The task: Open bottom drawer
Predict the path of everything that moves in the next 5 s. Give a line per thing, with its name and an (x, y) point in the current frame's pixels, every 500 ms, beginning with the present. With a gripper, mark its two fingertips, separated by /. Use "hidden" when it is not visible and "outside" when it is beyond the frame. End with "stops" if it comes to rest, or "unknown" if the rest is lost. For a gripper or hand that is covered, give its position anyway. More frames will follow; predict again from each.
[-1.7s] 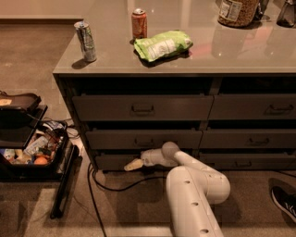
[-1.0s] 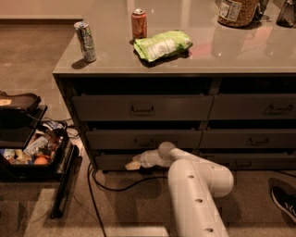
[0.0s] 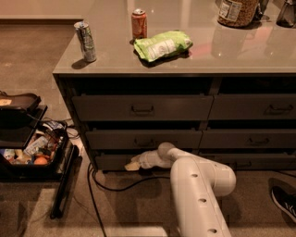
robot gripper with tan fingers: (125, 168)/(130, 160) (124, 172)/(135, 157) (124, 175)/(139, 156) (125, 175)/(140, 156) (123, 174)/(138, 156) (123, 173)/(137, 155) (123, 170)/(137, 153) (123, 166)/(136, 153) (124, 162)/(131, 155) (126, 161)/(128, 159) (124, 165)/(131, 156)

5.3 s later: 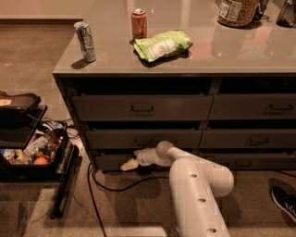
dark gray drawer with handle: (145, 161) (145, 161) (145, 161) (145, 161) (145, 163) (144, 166) stops
robot gripper with tan fingers: (121, 168)/(134, 153) (121, 171)/(136, 155) (120, 172)/(135, 157) (122, 171)/(134, 158) (126, 167)/(133, 158) (127, 167)/(131, 162) (129, 167)/(130, 165) (129, 169)/(132, 163) (128, 171)/(134, 162) (127, 172)/(136, 160) (125, 173)/(137, 157)

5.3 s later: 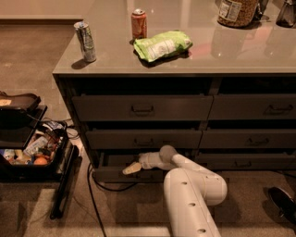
robot gripper with tan fingers: (123, 173)/(138, 156) (125, 168)/(133, 158) (128, 164)/(129, 162) (128, 164)/(129, 162) (128, 163)/(129, 162) (127, 163)/(128, 162) (125, 163)/(127, 162) (124, 164)/(126, 162) (124, 164)/(126, 162) stops

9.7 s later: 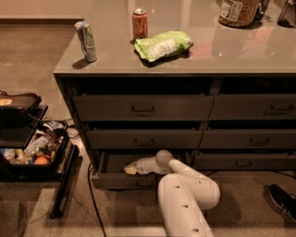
dark gray drawer with handle: (144, 172) (144, 173) (144, 174) (144, 174) (144, 174) (144, 174) (144, 174) (144, 174) (144, 174) (144, 178) (144, 179)
robot gripper with tan fingers: (124, 169)/(126, 168) (124, 173)/(126, 171) (124, 177)/(126, 175) (124, 176)/(125, 174) (124, 173)/(125, 171) (124, 170)/(125, 168) (124, 169)/(126, 168) (124, 171)/(125, 169) (124, 174)/(126, 172) (125, 182)/(126, 180) (125, 183)/(126, 181)

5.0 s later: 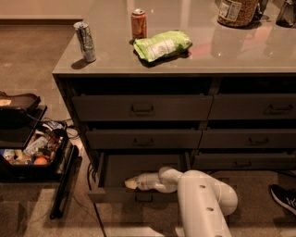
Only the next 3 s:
robot gripper with tan fingers: (125, 183)/(126, 181) (125, 187)/(126, 185) (125, 188)/(127, 186) (125, 188)/(127, 186) (121, 191)/(130, 183) (116, 192)/(133, 178) (113, 187)/(130, 174)

